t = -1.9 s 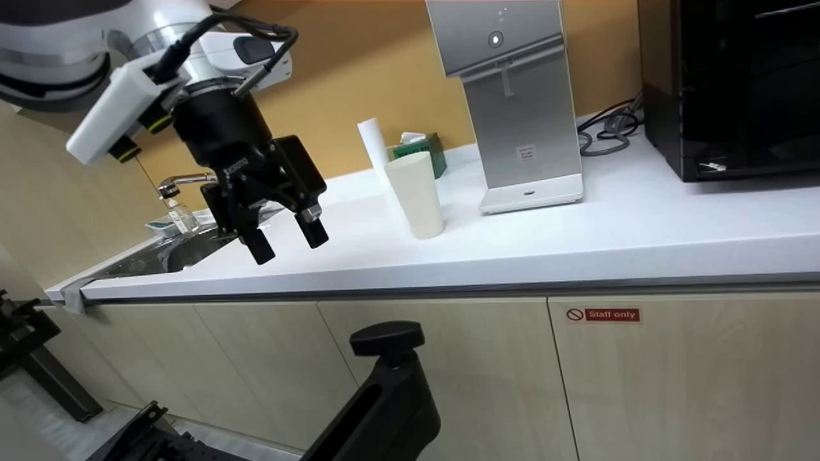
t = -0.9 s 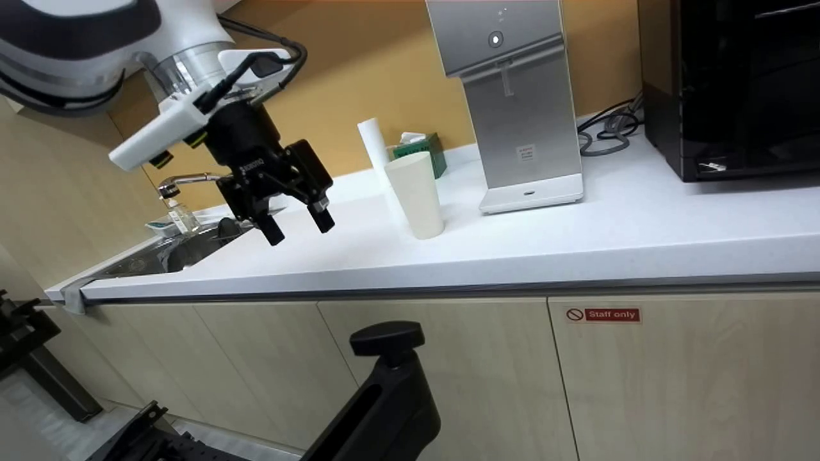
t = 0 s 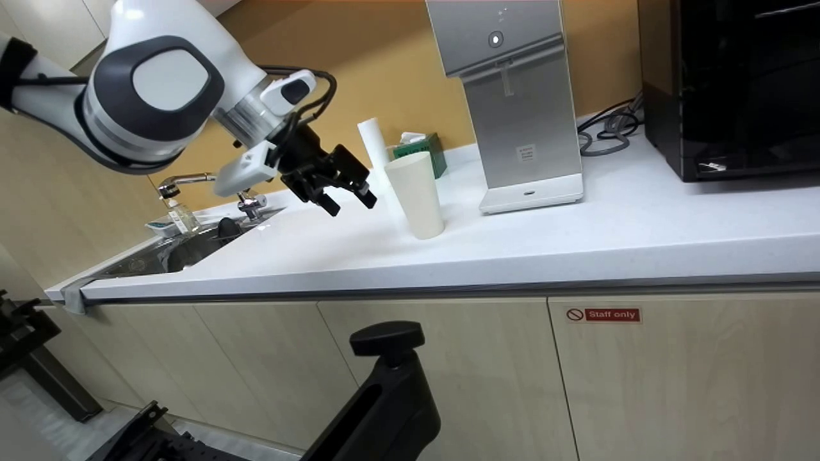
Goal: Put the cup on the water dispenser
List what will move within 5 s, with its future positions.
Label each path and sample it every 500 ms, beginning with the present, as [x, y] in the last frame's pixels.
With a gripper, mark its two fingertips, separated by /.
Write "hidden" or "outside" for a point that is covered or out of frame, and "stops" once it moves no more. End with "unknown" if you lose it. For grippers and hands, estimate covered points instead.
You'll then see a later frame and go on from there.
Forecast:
gripper: [374, 203]/[340, 211] [386, 208]/[359, 206] [394, 219]/[374, 206] [408, 206]/[385, 191] [403, 203]/[378, 190] [418, 156]/[385, 160] [433, 128]/[398, 141] [406, 147]/[372, 160] [405, 146]/[370, 160] [426, 165]/[390, 178] [406, 191]/[372, 202]

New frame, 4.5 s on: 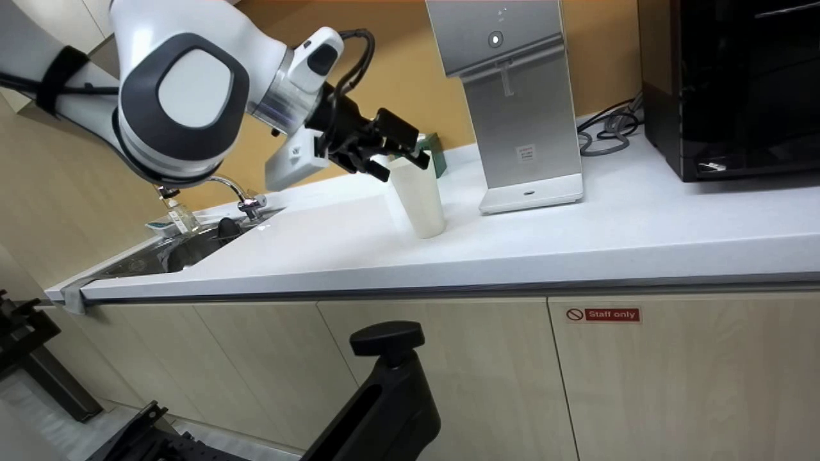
tall white cup: [418, 193] [418, 193] [418, 193] [418, 193] [420, 192] [423, 190] [425, 188] [427, 186] [430, 182] [436, 179] [440, 173]
gripper: [428, 162]/[391, 176] [406, 190]/[372, 201] [407, 199]/[373, 205] [415, 194]/[382, 197] [406, 195]/[376, 196] [414, 180]/[383, 183] [431, 173]/[400, 176] [434, 174]/[403, 178] [436, 175]/[407, 179] [445, 169]/[422, 173] [447, 169]/[425, 171]

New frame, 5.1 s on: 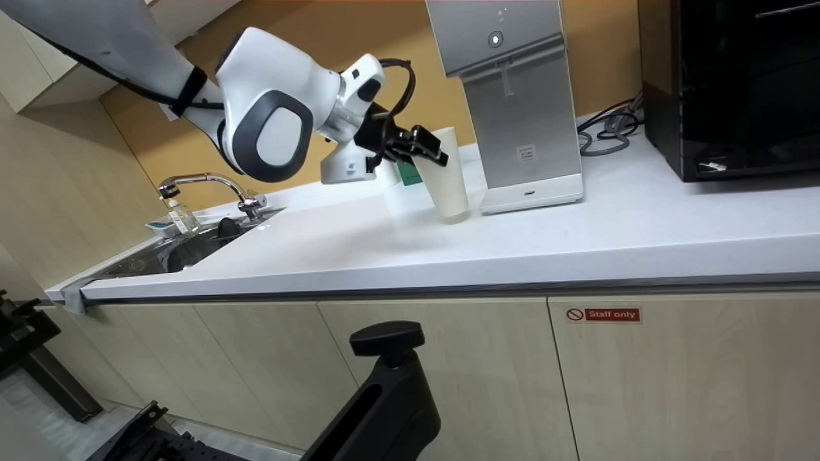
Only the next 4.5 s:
tall white cup: [441, 172] [460, 133] [465, 146] [466, 155] [471, 162] [481, 162] [490, 150] [506, 150] [513, 150] [520, 150]
gripper: [447, 162]/[425, 165] [466, 120]/[442, 125] [472, 135]/[449, 139] [469, 146]/[447, 150] [478, 152]/[455, 156] [486, 152]/[463, 155] [495, 139]/[472, 142] [514, 141]/[491, 143] [526, 140]/[503, 142] [533, 139]/[500, 141]

